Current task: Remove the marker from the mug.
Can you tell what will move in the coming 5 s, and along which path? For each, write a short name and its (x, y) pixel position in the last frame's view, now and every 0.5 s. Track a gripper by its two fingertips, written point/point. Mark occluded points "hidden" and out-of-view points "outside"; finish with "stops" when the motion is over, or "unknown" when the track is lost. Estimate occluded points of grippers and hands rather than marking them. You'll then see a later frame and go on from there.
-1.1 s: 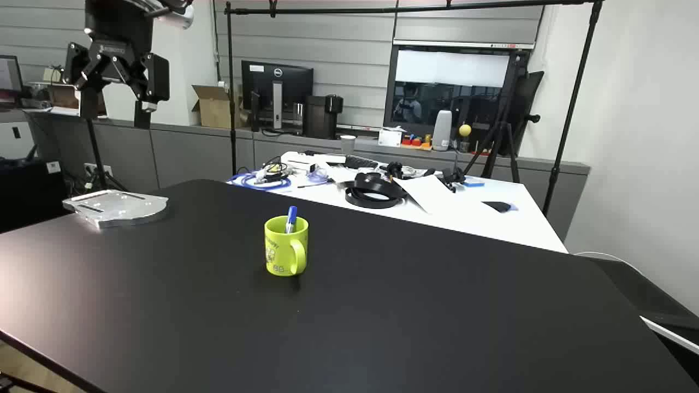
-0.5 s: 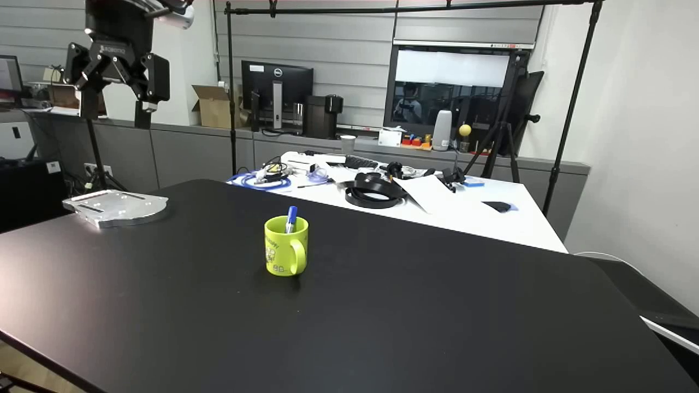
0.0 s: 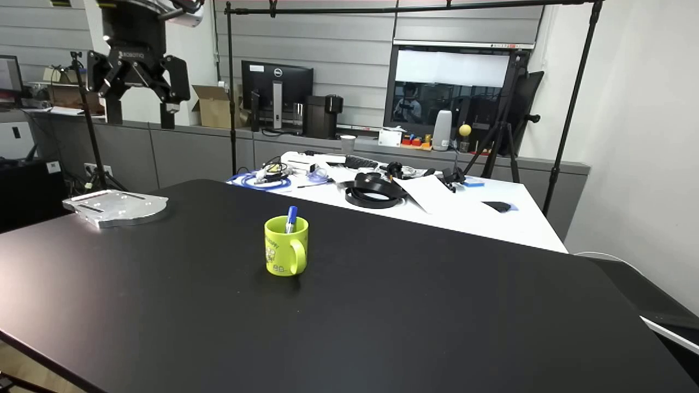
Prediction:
blue-capped marker: (288, 236) (288, 236) (288, 236) (288, 236) (288, 236) (288, 236) (288, 236) (288, 236) (278, 212) (253, 191) (237, 197)
gripper: (166, 128)/(118, 123) (240, 149)/(199, 148) (258, 157)/(220, 155) (304, 169)/(268, 168) (314, 190)/(280, 189) (311, 200)/(277, 200) (304, 210)/(284, 210) (297, 214)/(289, 214) (287, 192)/(279, 193) (260, 159)/(251, 160) (244, 166)/(235, 167)

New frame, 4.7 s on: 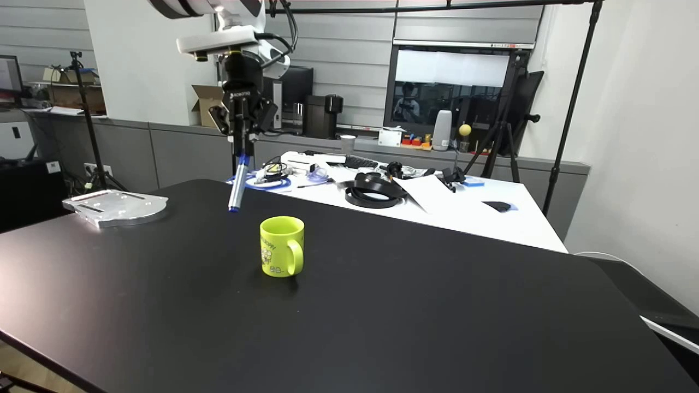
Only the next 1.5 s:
blue-capped marker: (239, 182) (234, 210) (230, 237) (225, 263)
gripper: (249, 156)/(240, 156) (246, 184)/(236, 184) (242, 213)/(232, 213) (244, 225)/(221, 225)

